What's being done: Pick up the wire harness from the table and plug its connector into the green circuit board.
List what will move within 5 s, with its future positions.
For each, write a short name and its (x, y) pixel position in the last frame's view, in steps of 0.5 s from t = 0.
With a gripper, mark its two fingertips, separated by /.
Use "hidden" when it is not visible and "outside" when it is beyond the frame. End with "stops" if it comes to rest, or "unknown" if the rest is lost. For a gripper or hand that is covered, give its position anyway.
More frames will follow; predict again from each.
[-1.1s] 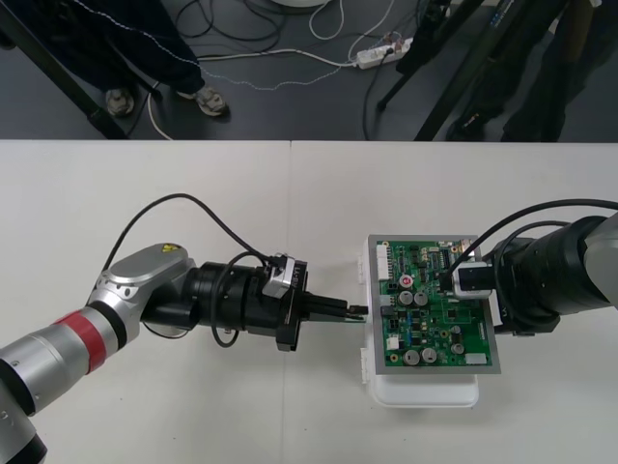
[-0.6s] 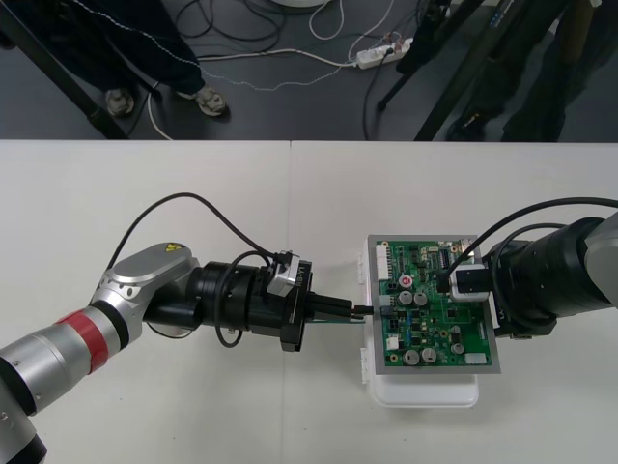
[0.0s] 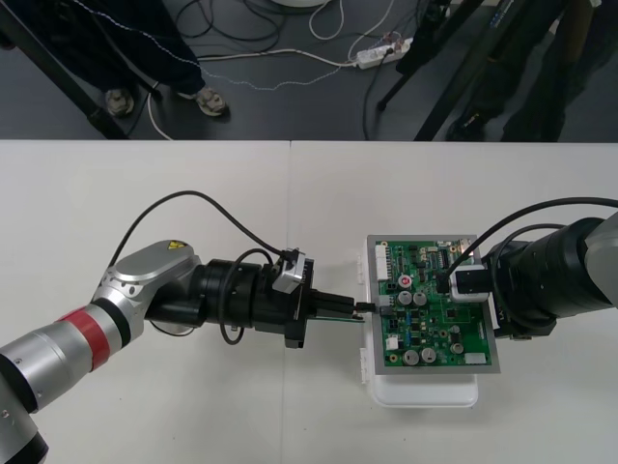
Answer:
robot's left gripper: (347, 316)/(347, 314) (352, 322)/(352, 320) (352, 322)/(353, 320) (354, 319)/(354, 317) (358, 318)/(358, 316) (362, 319)/(362, 317) (362, 322)/(362, 315) (314, 324)/(324, 277) (250, 280)/(260, 232) (202, 212)/(210, 154) (170, 169)/(181, 103)
robot's right gripper: (489, 325)/(479, 265) (490, 325)/(478, 265) (490, 325)/(479, 265) (490, 326)/(479, 266) (490, 327)/(478, 266) (490, 327)/(479, 267) (490, 327)/(479, 267) (493, 327)/(482, 267) (536, 321)/(521, 260) (537, 297)/(519, 228) (549, 277)/(524, 198)

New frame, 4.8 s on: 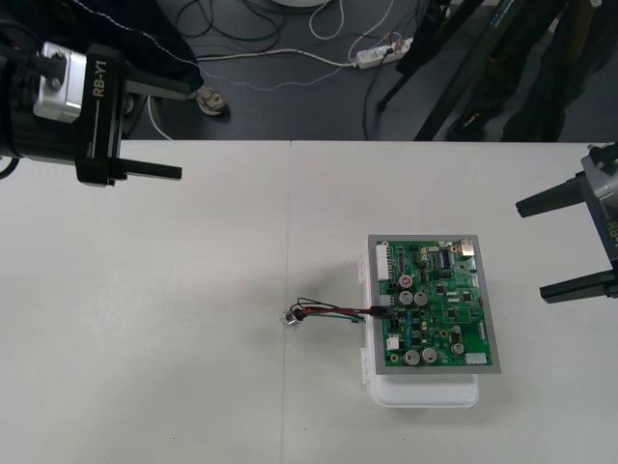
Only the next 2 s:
robot's left gripper: (180, 174)/(188, 106) (163, 158)/(176, 84) (165, 161)/(179, 96) stops
robot's right gripper: (538, 287)/(517, 213) (564, 270)/(530, 191) (554, 277)/(516, 194) (552, 282)/(512, 189) (548, 284)/(510, 185)

